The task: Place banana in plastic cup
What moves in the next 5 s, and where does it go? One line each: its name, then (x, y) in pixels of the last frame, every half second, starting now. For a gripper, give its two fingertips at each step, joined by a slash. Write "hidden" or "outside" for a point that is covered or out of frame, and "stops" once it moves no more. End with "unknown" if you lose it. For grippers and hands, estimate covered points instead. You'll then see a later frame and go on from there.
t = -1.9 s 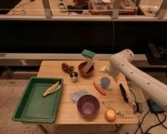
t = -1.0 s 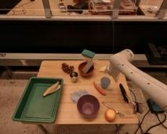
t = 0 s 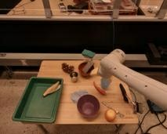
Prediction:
robot's right gripper: (108, 80)/(92, 75) (94, 84)/(75, 84) (92, 85)/(73, 85) (91, 83)/(71, 84) (74, 76)/(55, 78) (61, 77)/(43, 79) (60, 82)/(42, 86) (57, 84)/(39, 88) (56, 85)/(38, 89) (56, 85)/(39, 89) (56, 89)/(45, 92)

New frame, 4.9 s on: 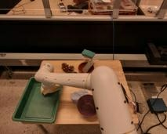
banana: (52, 89) (52, 90) (50, 91) (51, 88) (59, 77) (67, 66) (68, 64) (77, 66) (91, 70) (103, 78) (103, 79)
green plastic tray: (39, 100) (38, 101) (37, 104) (37, 107) stops
robot's right gripper: (57, 88)/(44, 92) (53, 90)/(49, 91) (51, 90)/(50, 90) (52, 87)/(51, 87) (53, 74)/(52, 74) (68, 65)/(67, 64) (70, 64)/(69, 64) (76, 66)/(75, 66) (93, 71)/(92, 70) (105, 80)/(104, 80) (110, 83)/(100, 78)

